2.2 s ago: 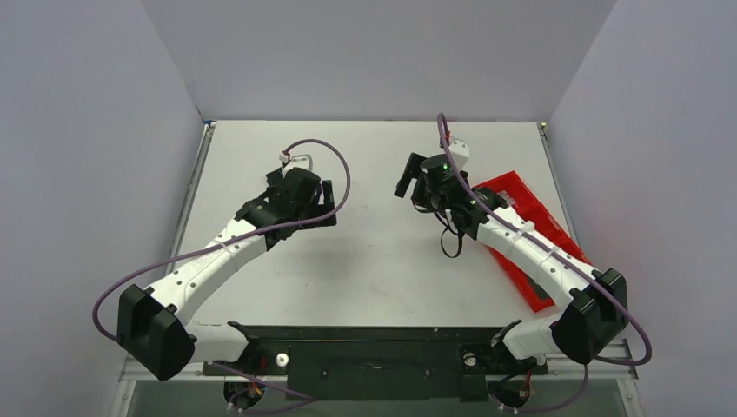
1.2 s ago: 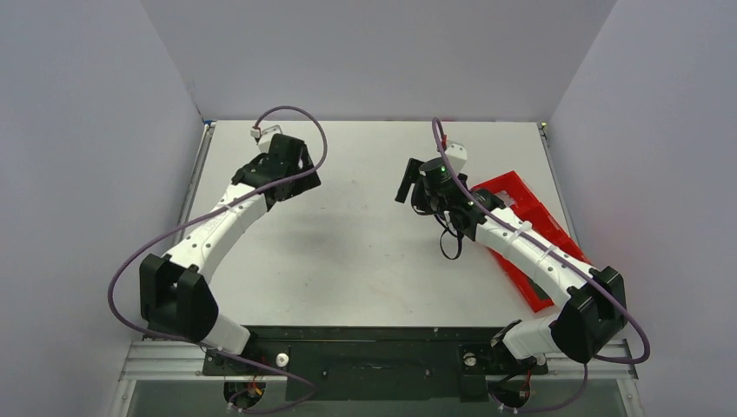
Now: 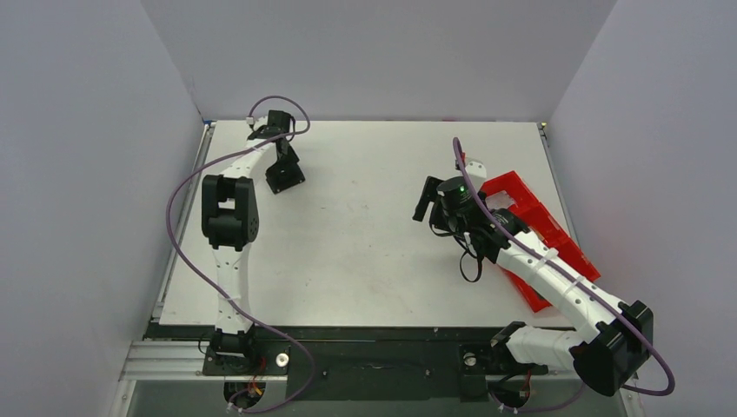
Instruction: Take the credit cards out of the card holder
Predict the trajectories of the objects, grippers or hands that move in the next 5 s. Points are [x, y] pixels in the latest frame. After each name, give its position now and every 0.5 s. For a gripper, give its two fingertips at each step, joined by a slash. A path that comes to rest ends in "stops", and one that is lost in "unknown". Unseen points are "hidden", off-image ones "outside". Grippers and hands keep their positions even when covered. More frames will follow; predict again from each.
black card holder: [286, 177] [286, 179] [306, 208] [331, 241] [338, 249] [341, 249] [343, 249] [348, 249] [355, 248] [360, 249] [364, 251]
left gripper: [295, 161]/[280, 166] [290, 165]/[281, 167] [305, 194]/[297, 198] [325, 227]/[319, 234] [332, 236]/[325, 244] [331, 238]/[326, 246] [331, 241]/[327, 247] [334, 243]/[331, 248] [340, 244]/[337, 249] stops
right gripper: [417, 220]/[435, 227] [416, 220]/[434, 227] [403, 227]/[421, 233] [386, 236]/[403, 239] [355, 252]/[374, 254] [356, 249]/[370, 251] [357, 245]/[367, 248] [364, 241]/[371, 245] [374, 238]/[383, 241] [379, 238]/[389, 242] [372, 246]/[383, 249]

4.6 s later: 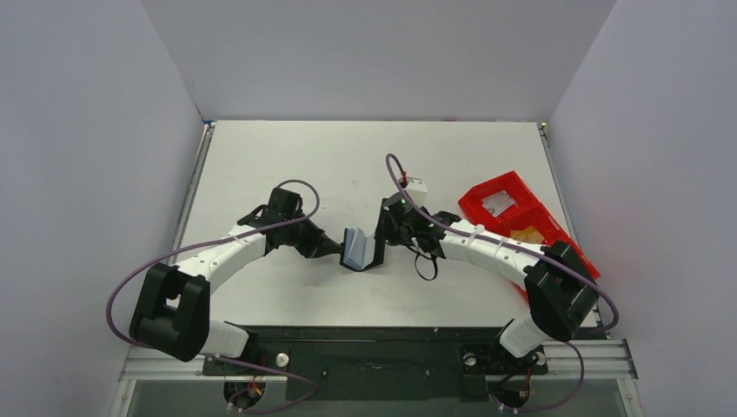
left gripper: [343, 245]/[341, 250] [343, 248]/[341, 252] [343, 249]/[341, 253] [343, 250]/[341, 254] [343, 252]/[340, 257] [342, 253]/[340, 258] [344, 249]/[342, 254] [343, 251]/[341, 255] [342, 256]/[340, 261] stops
right gripper: [378, 240]/[388, 243] [370, 249]/[381, 251] [362, 248]/[375, 251] [357, 244]/[371, 248] [363, 251]/[374, 254] [375, 253]/[382, 256] [374, 245]/[383, 248] [355, 247]/[369, 251] [351, 251]/[366, 255] [357, 256]/[369, 259] [370, 254]/[377, 257]

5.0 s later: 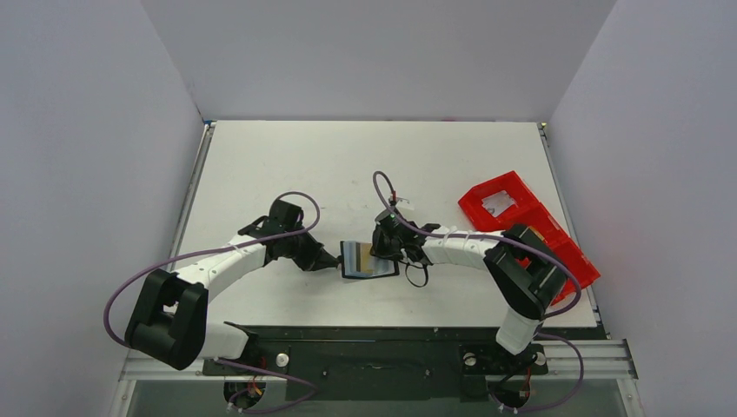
left gripper: [341, 260]/[339, 265] [337, 257]/[329, 266] [333, 255]/[320, 266] [352, 246]/[340, 250] [351, 257]/[341, 260] stops
right gripper: [371, 253]/[378, 257] [378, 253]/[385, 256] [385, 252]/[391, 256] [387, 252]/[394, 256] [383, 240]/[393, 243] [369, 248]/[381, 251] [364, 253]/[374, 256] [366, 253]/[373, 257] stops

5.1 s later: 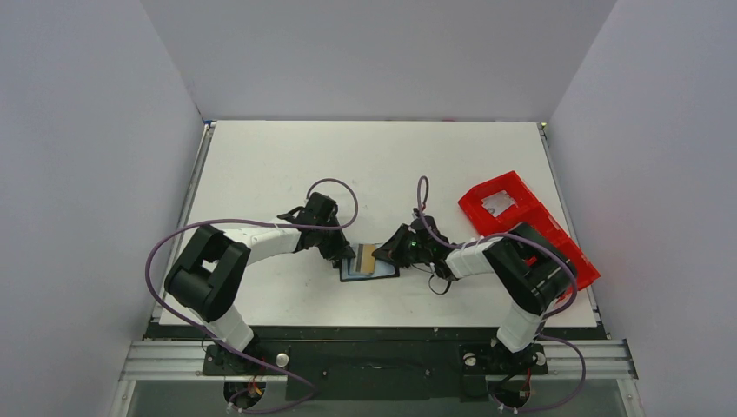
gold card with black stripe: [366, 259] [375, 258] [383, 257] [380, 246] [376, 235] [375, 228] [379, 219] [382, 217] [386, 220] [395, 222] [469, 220]
left gripper: [355, 256]/[344, 259] [355, 256]/[344, 259] [354, 256]/[343, 259] [361, 241]/[351, 248] [369, 226]/[360, 236] [372, 219]/[367, 225] [374, 211]/[371, 215] [376, 207]/[372, 214] [375, 209]/[368, 219] [370, 215]/[358, 226] [366, 222]/[352, 230]
right gripper: [372, 253]/[375, 257] [381, 251]/[383, 255] [388, 249]/[390, 252] [386, 238]/[387, 242] [383, 227]/[384, 232] [381, 222]/[383, 227] [377, 215]/[379, 220] [377, 217]/[379, 220] [382, 221]/[383, 225] [391, 225]/[392, 228] [464, 221]/[466, 225]

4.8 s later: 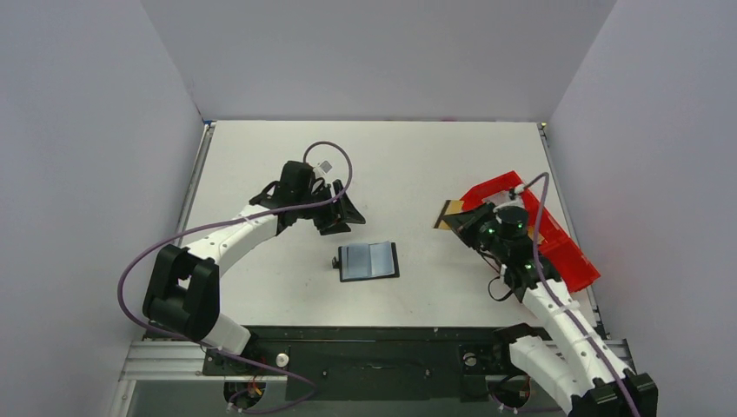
gold card with black stripe: [449, 215] [509, 230] [520, 236] [524, 240] [523, 236] [523, 240] [523, 241] hidden hidden hidden [527, 238]
left gripper: [365, 221]/[351, 230] [367, 222]/[352, 230] [367, 223]/[352, 230] [367, 223]/[352, 230] [367, 223]/[352, 230] [367, 223]/[352, 230] [362, 230]/[347, 237] [347, 239]/[331, 248] [335, 240]/[318, 249] stops
right gripper: [443, 217]/[446, 220] [505, 231]/[507, 235] [522, 232]/[524, 237] [529, 230]/[532, 236] [528, 226]/[533, 238] [521, 210]/[531, 227] [486, 198]/[501, 216] [419, 213]/[436, 222] [365, 239]/[382, 240] [353, 249]/[368, 249] [352, 254]/[366, 254]

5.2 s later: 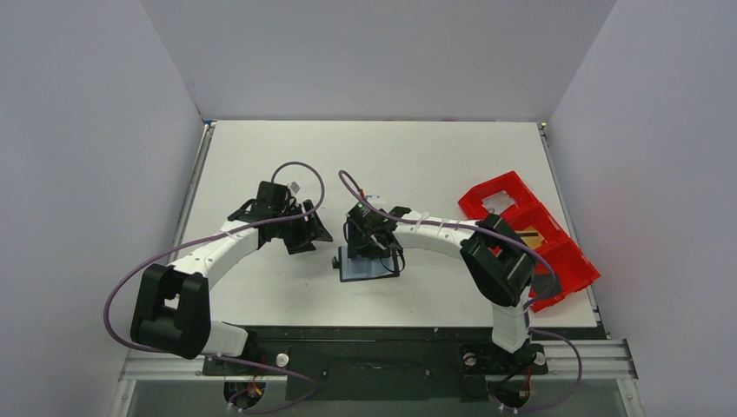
left gripper: [333, 240]/[316, 249] [333, 240]/[316, 249] [338, 242]/[321, 251] [350, 245]/[335, 253] [355, 249]/[342, 255] [357, 251]/[345, 256] [360, 250]/[350, 253] [365, 248]/[356, 250] [386, 243]/[374, 248] [397, 244]/[380, 251] [390, 234]/[373, 240]
right gripper: [351, 256]/[365, 256] [358, 256]/[367, 256] [365, 256]/[373, 256] [363, 255]/[371, 256] [363, 255]/[371, 256] [363, 255]/[371, 256] [370, 245]/[382, 248] [379, 232]/[398, 237] [395, 227]/[413, 232] [403, 229]/[419, 234] [403, 229]/[419, 234]

